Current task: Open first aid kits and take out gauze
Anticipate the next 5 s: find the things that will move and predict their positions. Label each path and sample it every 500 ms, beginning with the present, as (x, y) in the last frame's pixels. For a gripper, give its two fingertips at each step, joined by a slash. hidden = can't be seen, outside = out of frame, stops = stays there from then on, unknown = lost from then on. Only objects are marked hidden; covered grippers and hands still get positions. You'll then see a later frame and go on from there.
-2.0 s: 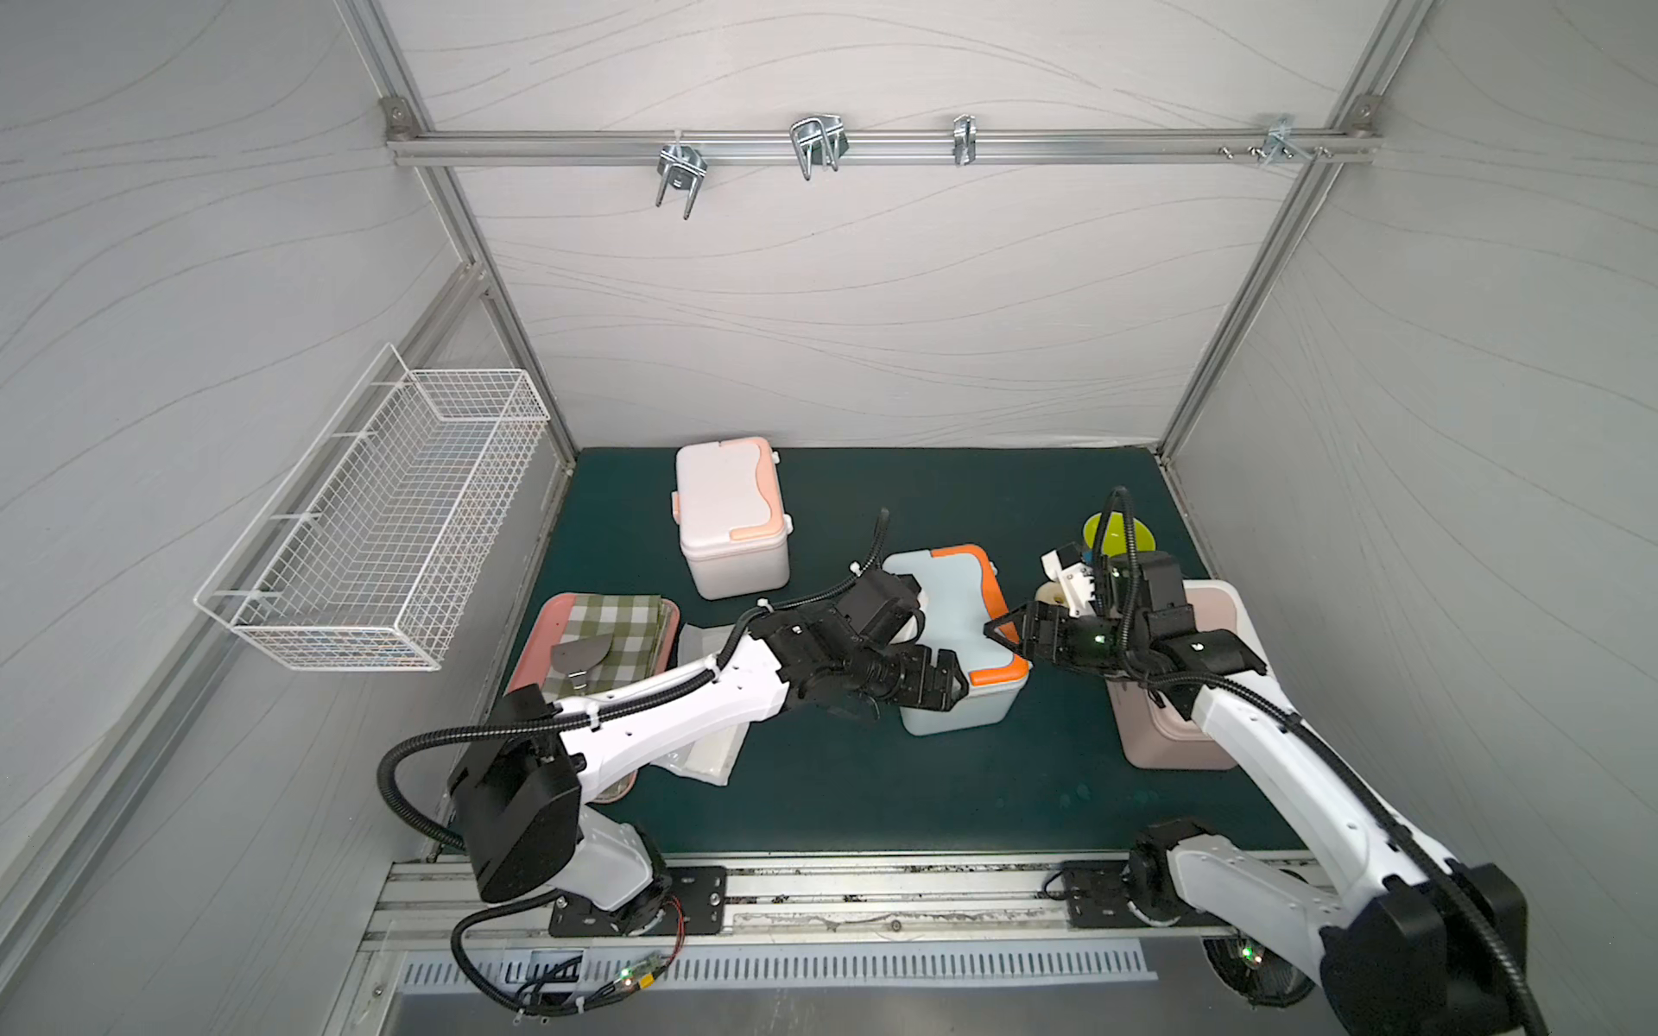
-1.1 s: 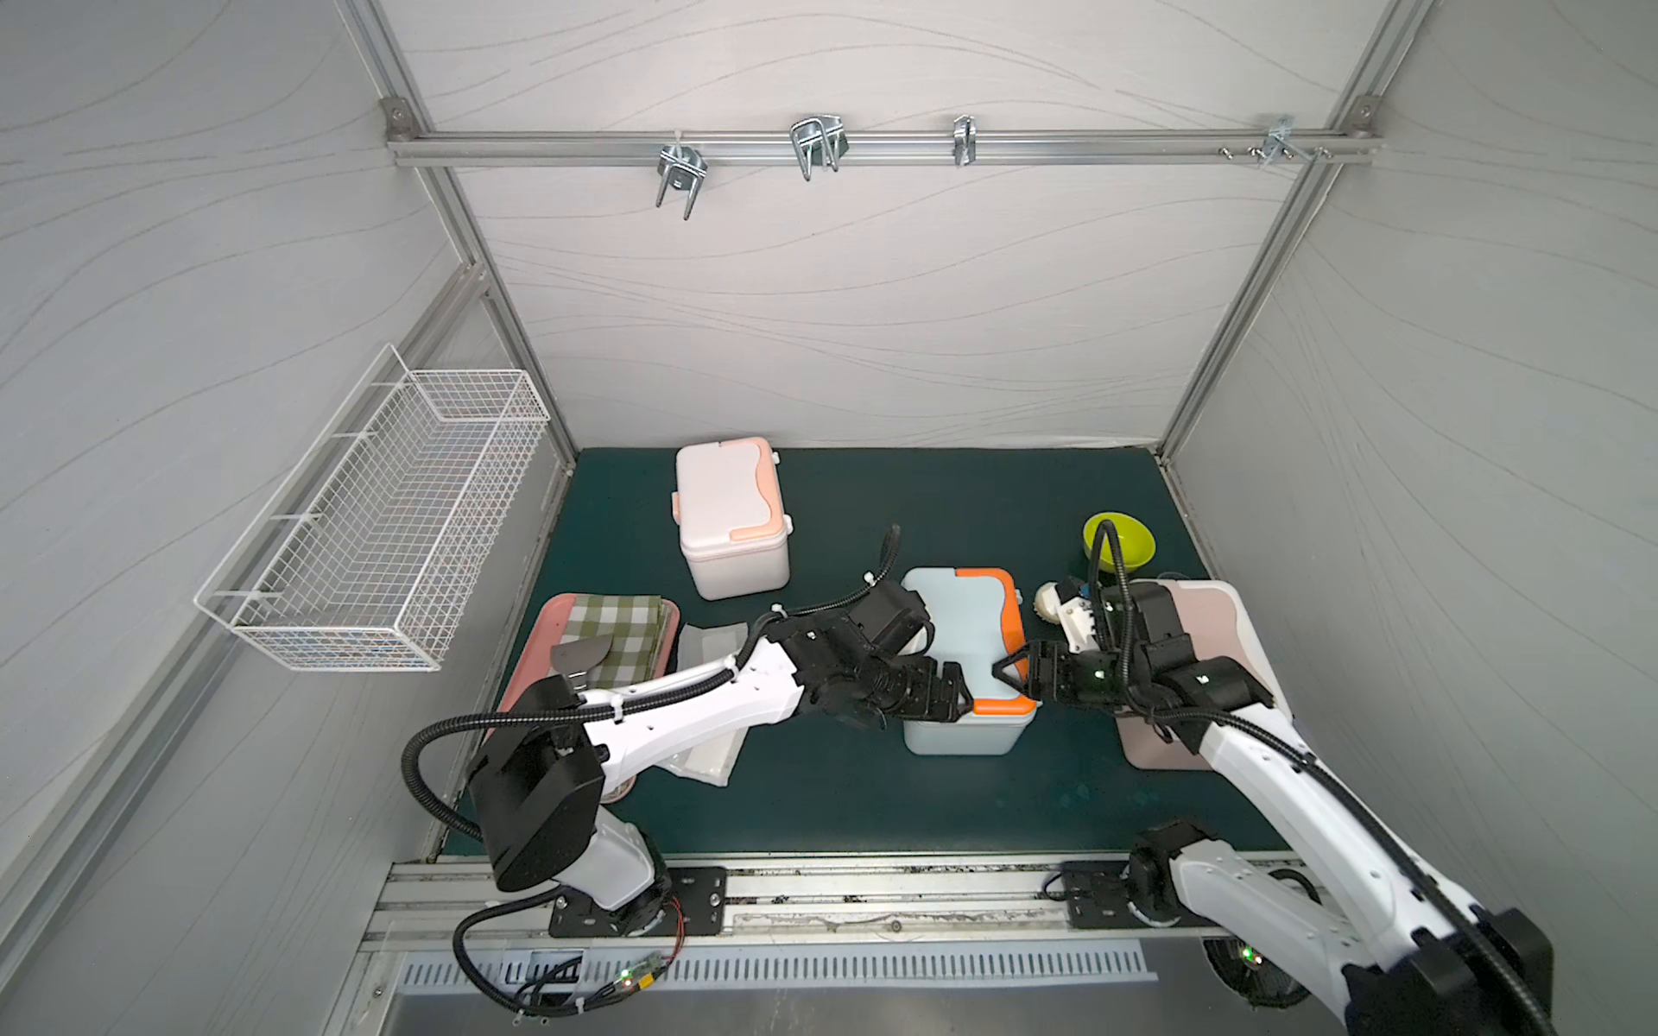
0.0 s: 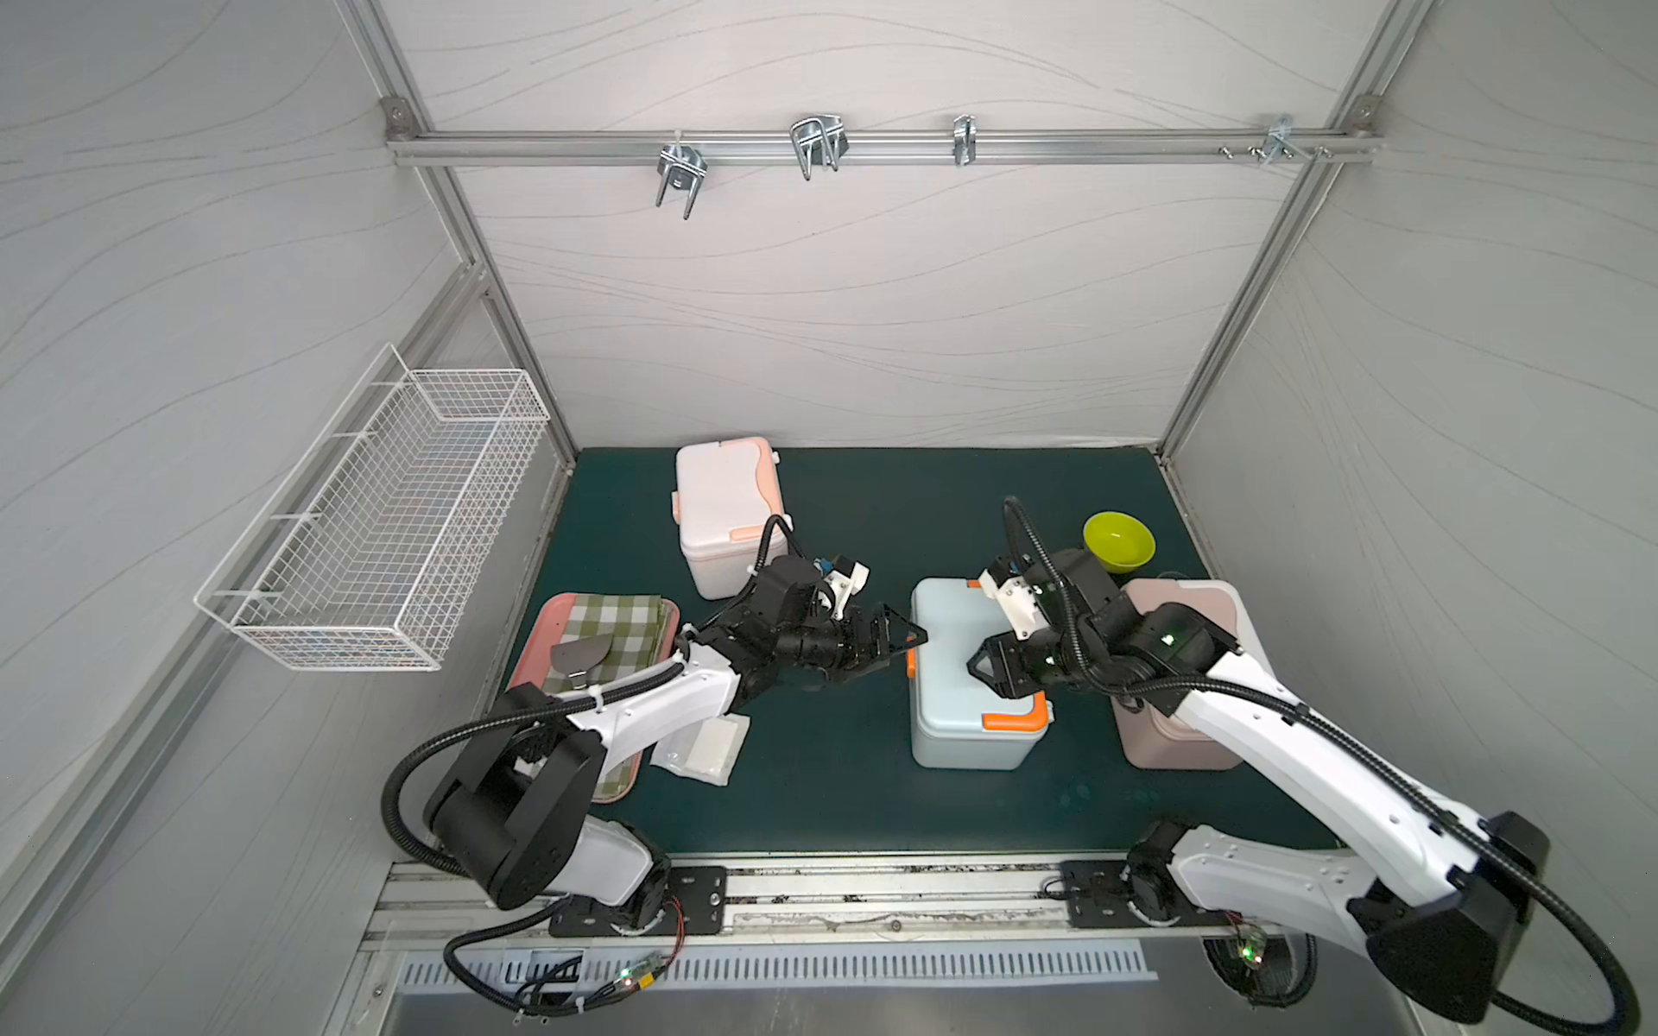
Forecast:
right gripper: (969, 666)/(987, 684) (964, 660)/(982, 679) (956, 658)/(974, 676) (953, 658)/(971, 676) (948, 655)/(966, 673) (946, 653)/(965, 672) (944, 651)/(962, 669) (941, 649)/(959, 668) (937, 648)/(956, 667) (933, 647)/(953, 666) (948, 658)/(966, 676)

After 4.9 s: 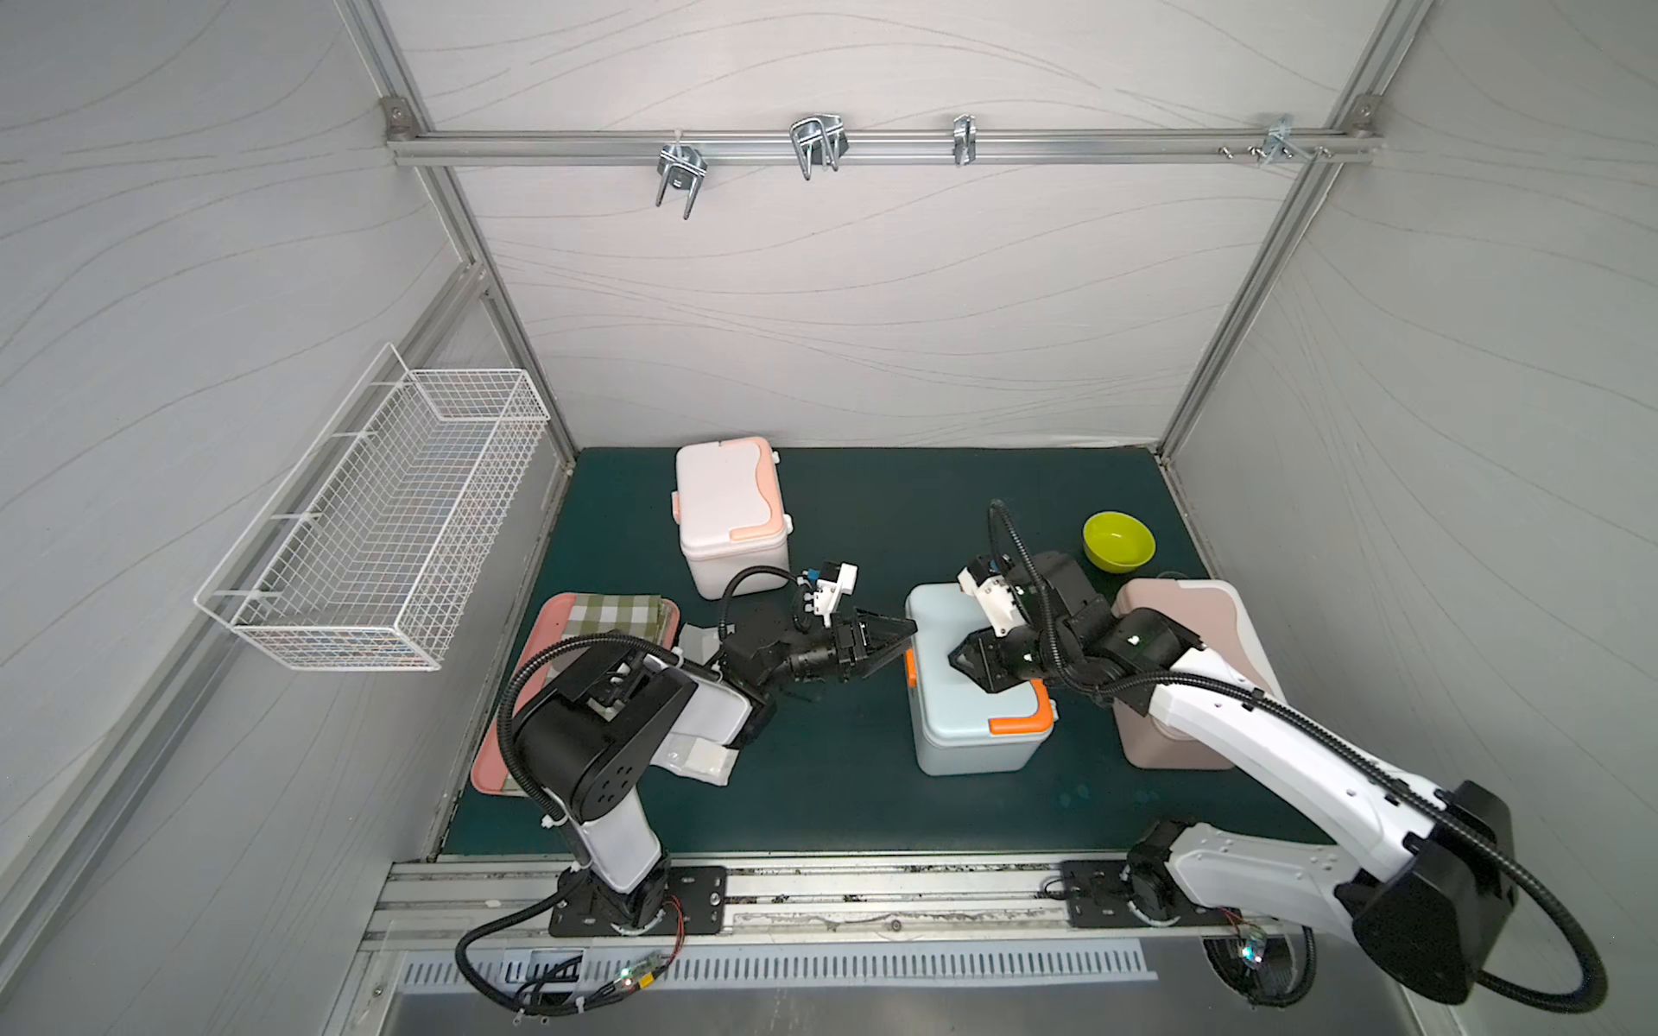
left gripper: (909, 645)/(915, 624) (904, 663)/(907, 640) (909, 668)/(915, 647) (908, 671)/(913, 649) (907, 673)/(912, 650) (911, 678)/(913, 656) (916, 683)/(914, 662) (911, 686)/(909, 666) (900, 689)/(900, 669) (886, 687)/(885, 672) (888, 679)/(895, 663)
right gripper: (948, 658)/(966, 676) (946, 658)/(964, 676) (943, 655)/(961, 673) (938, 653)/(956, 671) (933, 650)/(951, 668) (967, 654)/(984, 673) (1001, 657)/(1017, 678) (1000, 664)/(1017, 682) (991, 671)/(1009, 686) stops

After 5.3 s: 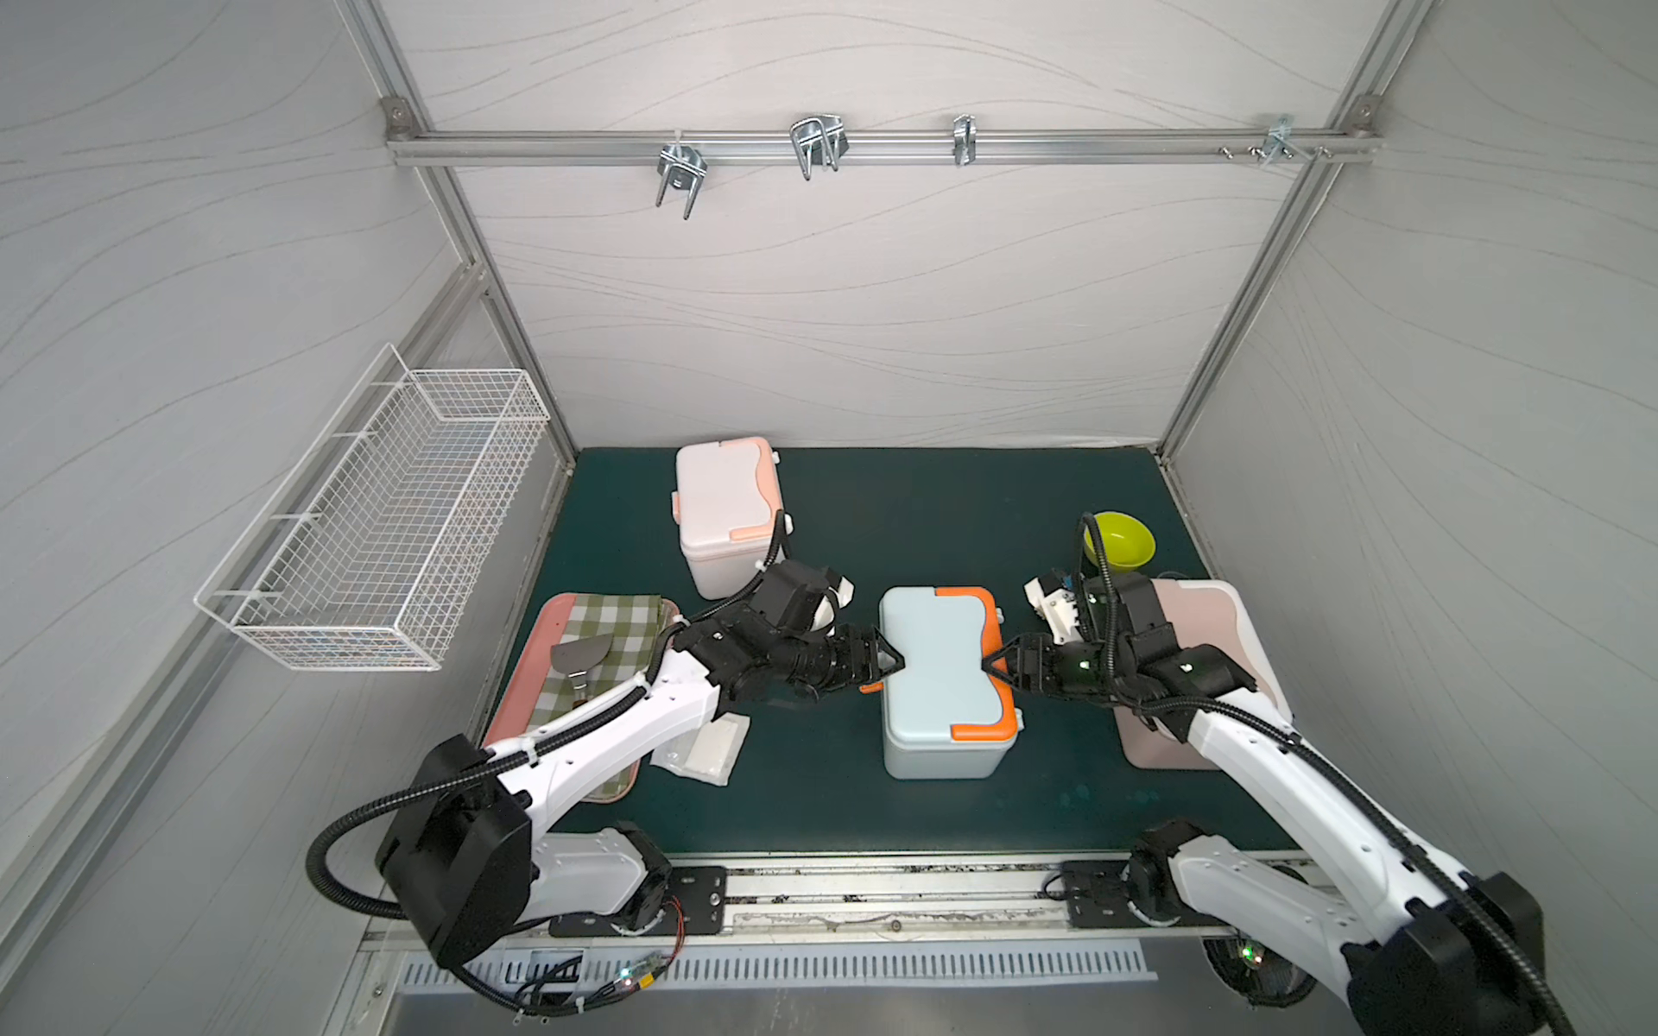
left gripper: (889, 673)/(901, 658) (892, 671)/(905, 656) (887, 669)/(900, 655) (883, 662)/(897, 648) (879, 654)/(894, 639) (880, 643)/(898, 625) (883, 632)/(903, 609) (892, 624)/(916, 602) (902, 618)/(930, 597) (982, 619)/(1001, 602) (1050, 622)/(1059, 609)
right gripper: (982, 660)/(997, 676) (975, 660)/(990, 676) (972, 660)/(988, 676) (966, 661)/(982, 676) (960, 663)/(975, 676) (956, 660)/(973, 674) (954, 656)/(972, 671) (972, 640)/(989, 656) (995, 620)/(1011, 638) (1054, 614)/(1067, 637) (1103, 613)/(1114, 641)

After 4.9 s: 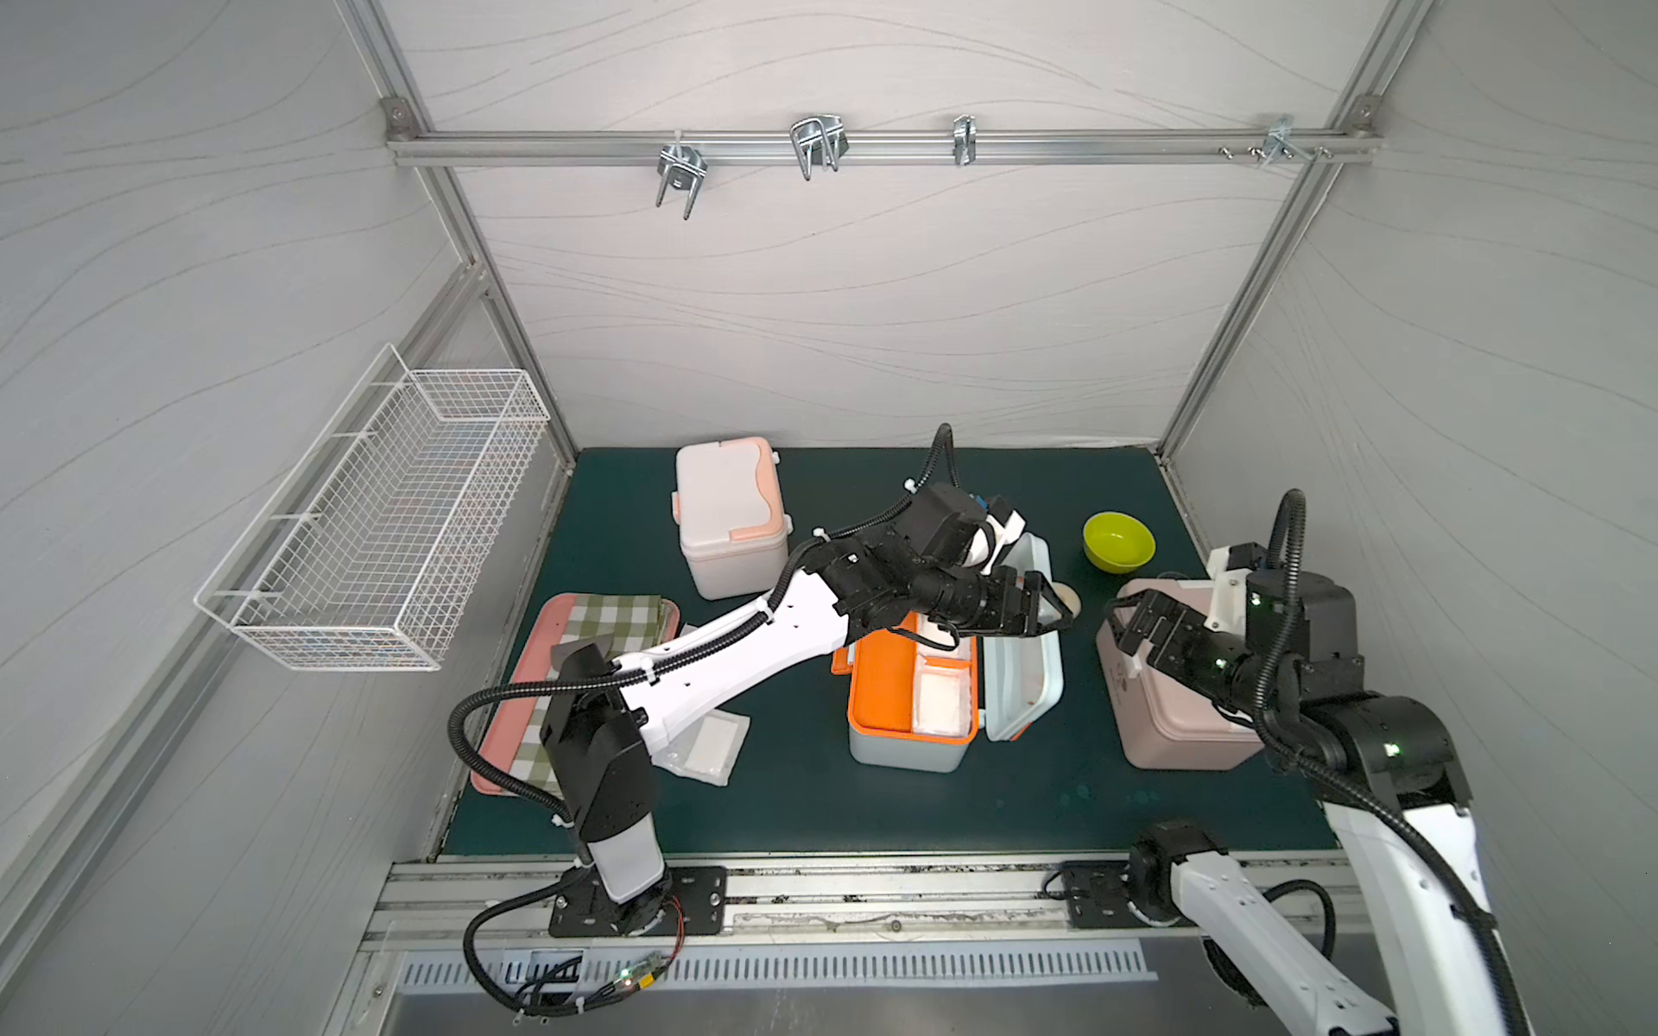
light blue first aid kit with orange trim: (948, 663) (960, 670) (972, 677) stops
white gauze packet: (940, 627) (943, 628) (946, 629) (948, 629) (948, 628) (935, 623) (870, 605) (799, 625) (782, 645) stops
left gripper: (1060, 622)/(1070, 609) (1010, 625)/(1017, 611) (960, 628)/(964, 613) (930, 627)/(934, 613) (932, 623)/(936, 611) (919, 617)/(923, 606) (849, 607)/(850, 595) (781, 624)/(781, 613) (766, 640)/(769, 630) stops
right gripper: (1109, 611)/(1119, 640) (1078, 619)/(1092, 645) (1047, 627)/(1065, 650) (1021, 639)/(1042, 658) (1004, 655)/(1024, 671) (984, 672)/(1005, 686) (957, 692)/(977, 708) (937, 699)/(957, 716) stops

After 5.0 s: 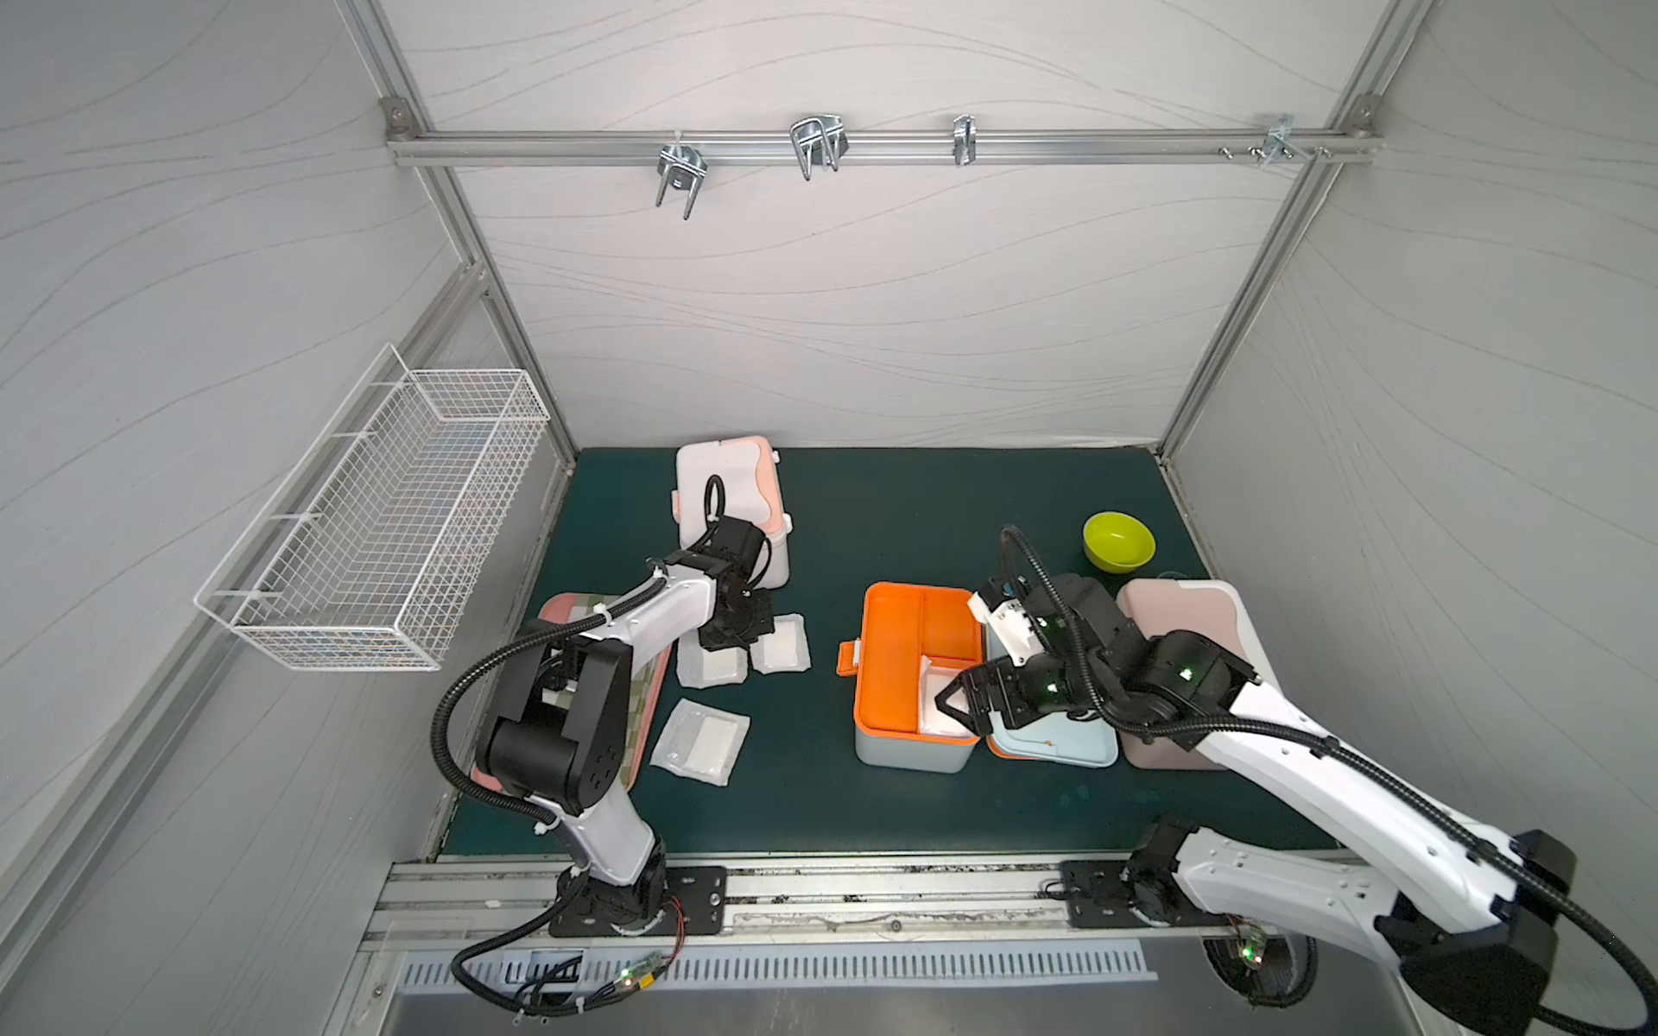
left gripper: (756, 645)/(764, 635) (765, 644)/(781, 627) (867, 657)/(868, 629) (925, 716)/(941, 681) (926, 710)/(942, 678) (927, 703)/(942, 675) (922, 694)/(935, 671) (928, 706)/(947, 679) (930, 712)/(950, 685) stops
right gripper: (935, 699)/(956, 717) (947, 692)/(969, 714) (1014, 660)/(1039, 698) (1048, 652)/(1066, 695) (1027, 663)/(1047, 699) (1009, 670)/(1030, 701) stops

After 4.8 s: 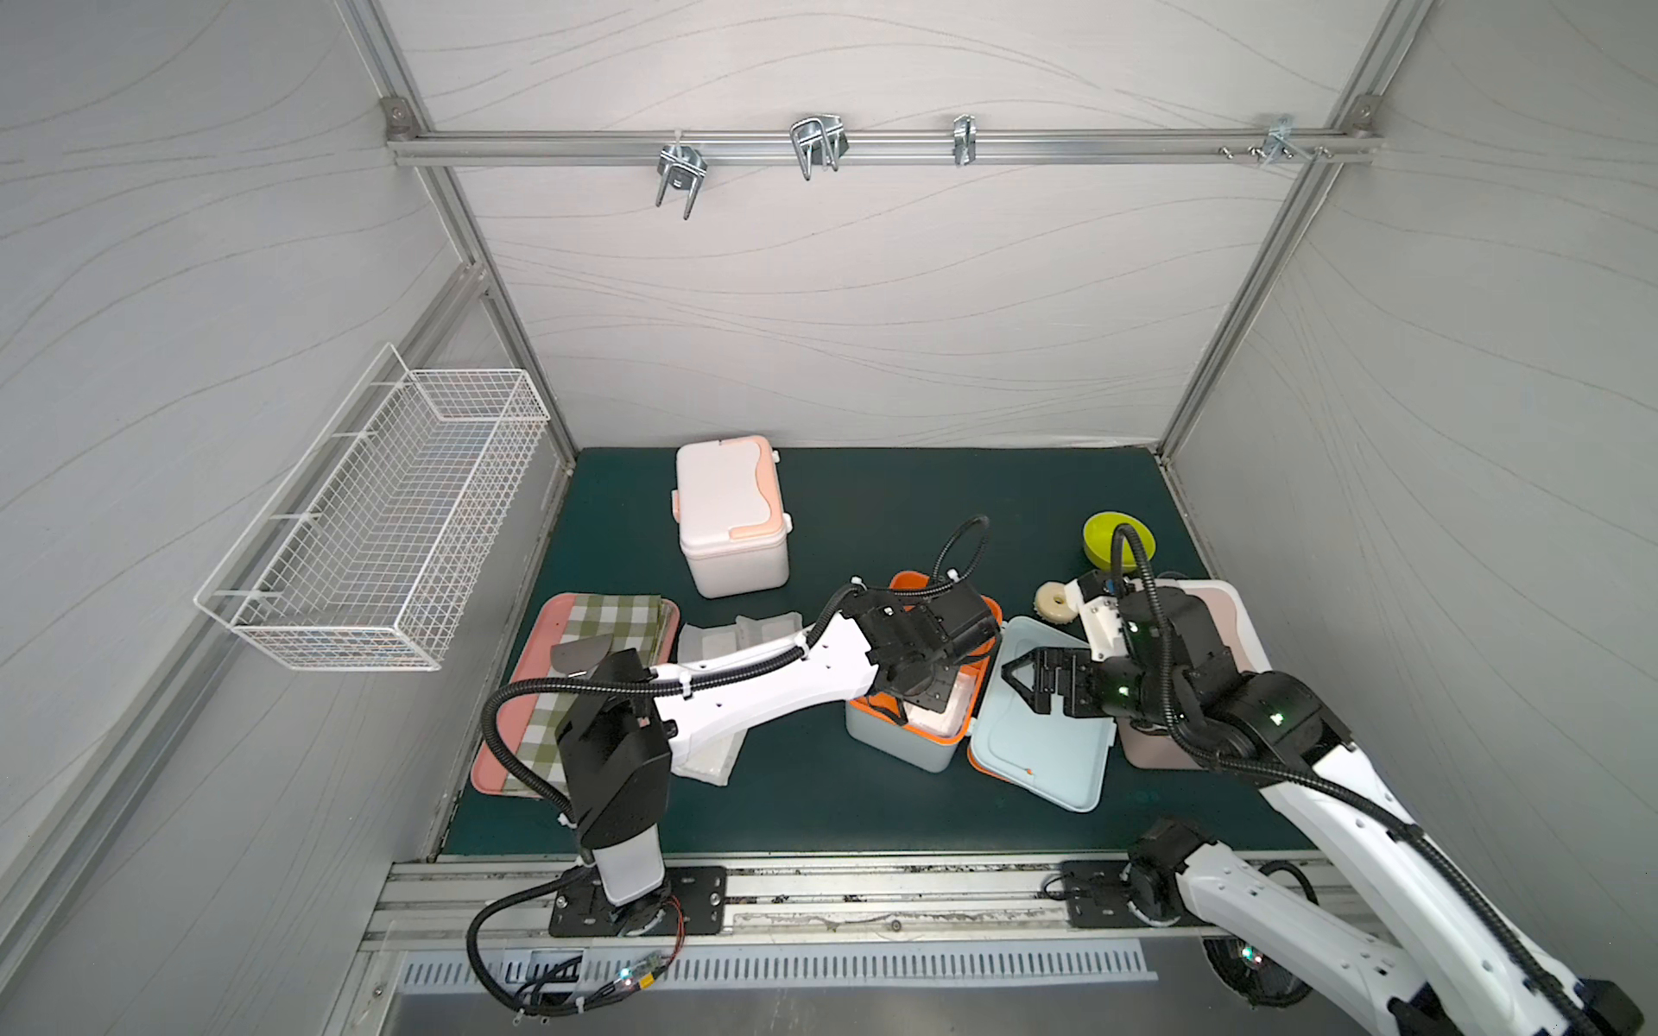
white gauze packet: (940, 699) (940, 699) (906, 687) (803, 677) (782, 714) (790, 720) (779, 718) (773, 717) (772, 717) (772, 717) hidden
left gripper: (933, 710)/(946, 694) (933, 710)/(943, 699) (896, 696)/(903, 685) (786, 689)/(789, 677) (768, 714)/(774, 704) (769, 723)/(779, 713) (756, 727)/(774, 714) (805, 700)/(809, 678) (871, 686)/(869, 658) (904, 711)/(907, 685) (902, 730)/(907, 704)
right gripper: (1000, 668)/(1023, 697) (997, 671)/(1021, 699) (988, 674)/(1011, 699) (954, 677)/(977, 697) (935, 679)/(958, 697) (936, 678)/(959, 696) (939, 677)/(961, 695) (957, 660)/(977, 676) (963, 650)/(983, 665) (948, 645)/(969, 658) (946, 635)/(967, 648)

